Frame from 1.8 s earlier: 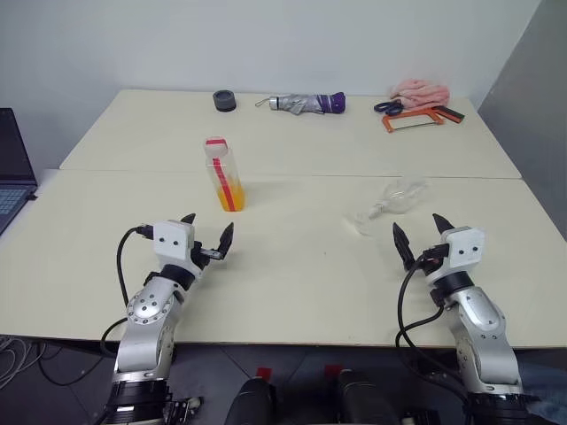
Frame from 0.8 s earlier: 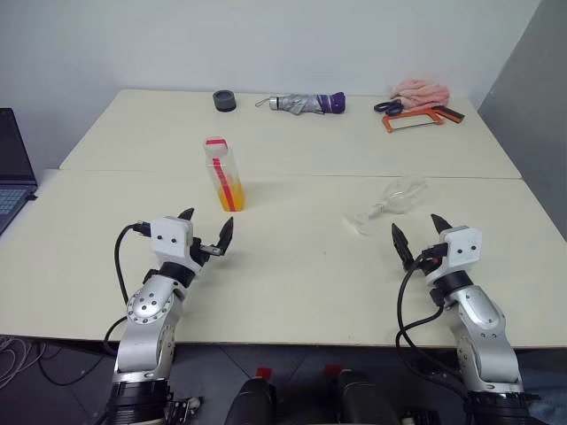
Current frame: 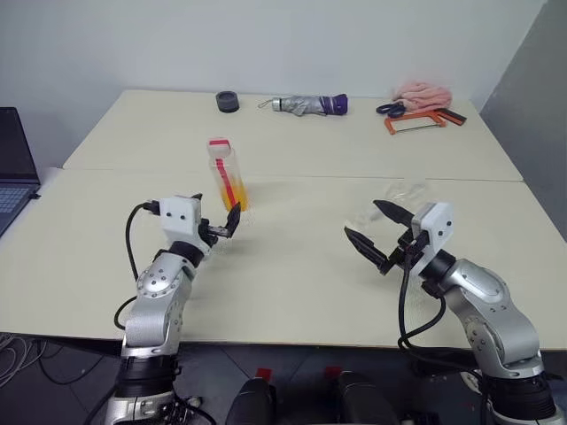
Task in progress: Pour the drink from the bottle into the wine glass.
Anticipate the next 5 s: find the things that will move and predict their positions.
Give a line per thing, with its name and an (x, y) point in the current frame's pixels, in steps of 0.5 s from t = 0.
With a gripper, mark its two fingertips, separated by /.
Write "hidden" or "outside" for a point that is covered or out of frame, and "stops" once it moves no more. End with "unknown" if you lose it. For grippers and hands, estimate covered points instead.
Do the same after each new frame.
clear bottle of orange drink: (226, 177) (226, 177) (226, 177) (226, 177) (226, 177) (239, 183) (291, 206) (328, 222) stops
bottle cap with red stripe: (216, 146) (216, 146) (216, 146) (216, 146) (218, 146) (231, 153) (287, 177) (328, 194) (332, 196) stops
left gripper: (201, 194)/(239, 202) (198, 177)/(237, 181) (206, 161)/(245, 163) (206, 157)/(245, 158) (210, 157)/(239, 157) (224, 161)/(251, 163) (292, 181)/(308, 194) (338, 200)/(347, 221) (342, 205)/(349, 226) stops
right gripper: (345, 228)/(373, 201) (330, 247)/(352, 212) (323, 244)/(343, 207) (319, 238)/(338, 199) (316, 236)/(336, 197) (317, 235)/(337, 197) (324, 225)/(347, 185) (319, 208)/(345, 174) (312, 200)/(330, 179) (317, 212)/(322, 189) (312, 209)/(327, 184)

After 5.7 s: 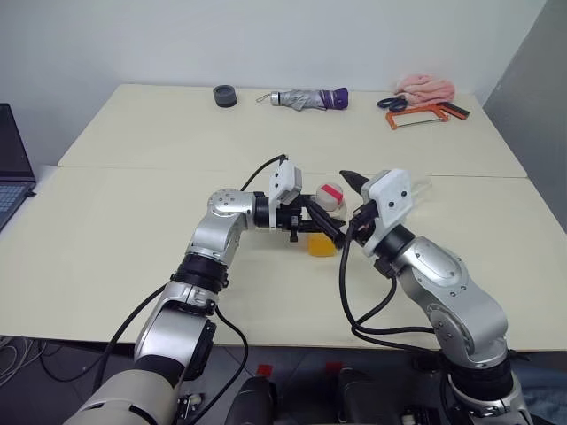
right gripper: (301, 197)/(339, 172) (311, 196)/(330, 180) (324, 220)/(340, 187) (324, 210)/(345, 180) (318, 201)/(339, 181) (313, 197)/(333, 183) (311, 196)/(336, 175) (310, 196)/(339, 167) (312, 198)/(344, 165) (326, 210)/(356, 176) (318, 208)/(348, 173)

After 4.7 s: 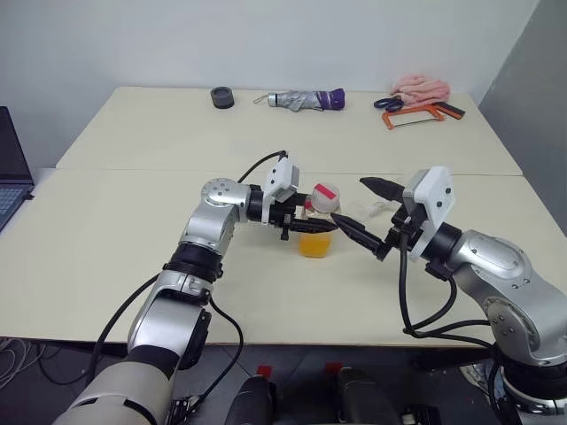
clear bottle of orange drink: (319, 223) (319, 223) (319, 223) (319, 223) (319, 223) (319, 223) (318, 223) (316, 224) (315, 223) (297, 214) (246, 188)
bottle cap with red stripe: (325, 197) (326, 196) (326, 196) (326, 197) (326, 197) (326, 197) (325, 196) (344, 204) (395, 241) (419, 279) hidden
left gripper: (333, 204)/(338, 227) (333, 204)/(338, 227) (333, 204)/(338, 227) (333, 205)/(338, 228) (333, 205)/(338, 228) (333, 205)/(338, 228) (333, 205)/(338, 228) (330, 205)/(336, 228) (328, 204)/(334, 226) (306, 193)/(316, 212) (242, 167)/(261, 178)
right gripper: (330, 213)/(360, 180) (314, 204)/(344, 169) (313, 204)/(343, 171) (317, 207)/(346, 176) (317, 210)/(346, 179) (312, 212)/(339, 181) (310, 204)/(333, 178) (331, 210)/(348, 191) (380, 246)/(403, 227) (377, 273)/(407, 250) (313, 242)/(339, 213)

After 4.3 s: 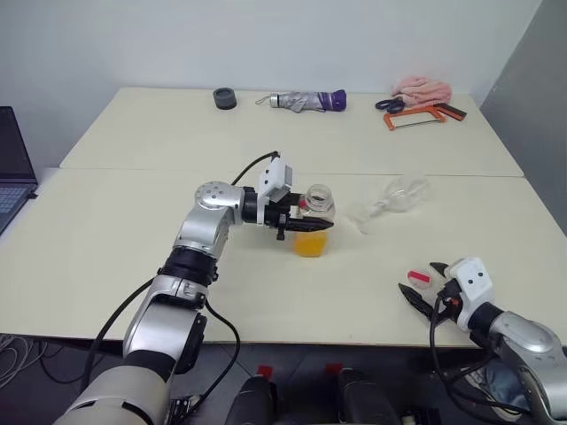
clear bottle of orange drink: (315, 222) (263, 196) (211, 171) (201, 166) (200, 166) (199, 166) (196, 167) (191, 169) (190, 170) (187, 171) (183, 171)
clear wine glass: (391, 203) (391, 203) (391, 203) (391, 203) (391, 203) (391, 203) (391, 203) (387, 201) (385, 200) (374, 189) (364, 184)
left gripper: (328, 202)/(334, 224) (264, 176)/(280, 189) (200, 150)/(225, 155) (182, 157)/(218, 163) (179, 178)/(218, 183) (191, 199)/(227, 209) (263, 218)/(277, 248) (272, 227)/(283, 259) (276, 230)/(285, 263) (271, 228)/(283, 259) (266, 225)/(281, 254)
right gripper: (399, 283)/(430, 263) (334, 252)/(362, 226) (270, 221)/(294, 188) (270, 222)/(295, 189) (294, 234)/(321, 204) (335, 225)/(361, 206) (377, 211)/(382, 215) (371, 195)/(384, 214) (359, 198)/(366, 211) (348, 196)/(355, 205) (341, 197)/(347, 200)

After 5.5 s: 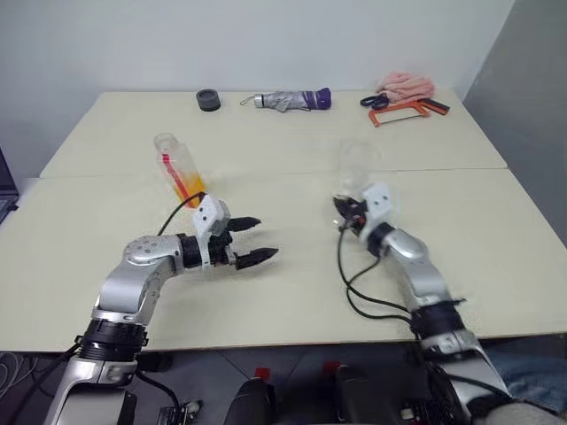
clear bottle of orange drink: (180, 172) (189, 169) (188, 170) (188, 170) (191, 169) (197, 168) (199, 167) (198, 167) (198, 167) (218, 158) (250, 117)
clear wine glass: (353, 179) (294, 178) (294, 178) (294, 177) (297, 177) (301, 177) stops
left gripper: (261, 221)/(278, 250) (224, 190)/(252, 217) (215, 171)/(245, 202) (216, 170)/(246, 201) (213, 193)/(243, 217) (182, 194)/(217, 209) (171, 184)/(208, 196) (173, 171)/(208, 180) (175, 158)/(209, 165) (197, 151)/(225, 158) (243, 103)/(263, 127)
right gripper: (333, 198)/(338, 196) (286, 199)/(292, 197) (283, 204)/(293, 197) (278, 223)/(303, 201) (300, 246)/(319, 219) (300, 254)/(318, 217) (299, 257)/(318, 215) (296, 254)/(315, 212) (292, 251)/(312, 208) (294, 244)/(315, 202) (307, 203)/(338, 167)

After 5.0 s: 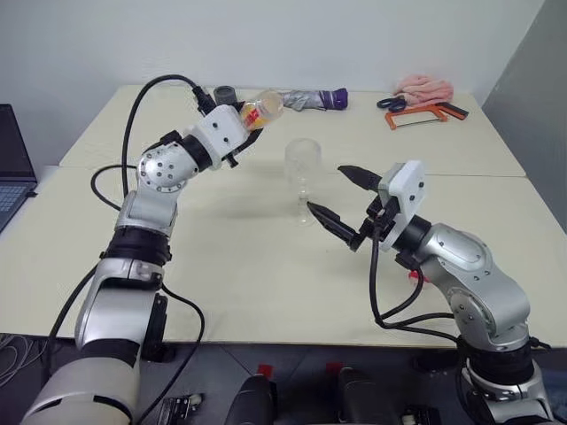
clear bottle of orange drink: (250, 117) (256, 114) (261, 110) (261, 109) (262, 104) (263, 102) (265, 99) (267, 97) (268, 92) (268, 91) (270, 95)
left gripper: (243, 103)/(263, 127) (258, 102)/(266, 129) (267, 100)/(267, 129) (267, 98)/(265, 127) (269, 93)/(266, 123) (270, 91)/(267, 121) (271, 88)/(268, 119) (273, 88)/(269, 119) (275, 82)/(271, 113) stops
right gripper: (307, 203)/(338, 167) (309, 198)/(341, 167) (310, 199)/(344, 169) (310, 201)/(342, 172) (307, 206)/(340, 176) (305, 207)/(339, 178) (302, 208)/(337, 181) (300, 209)/(335, 182) (299, 209)/(334, 182) (298, 209)/(333, 182) (299, 205)/(335, 177)

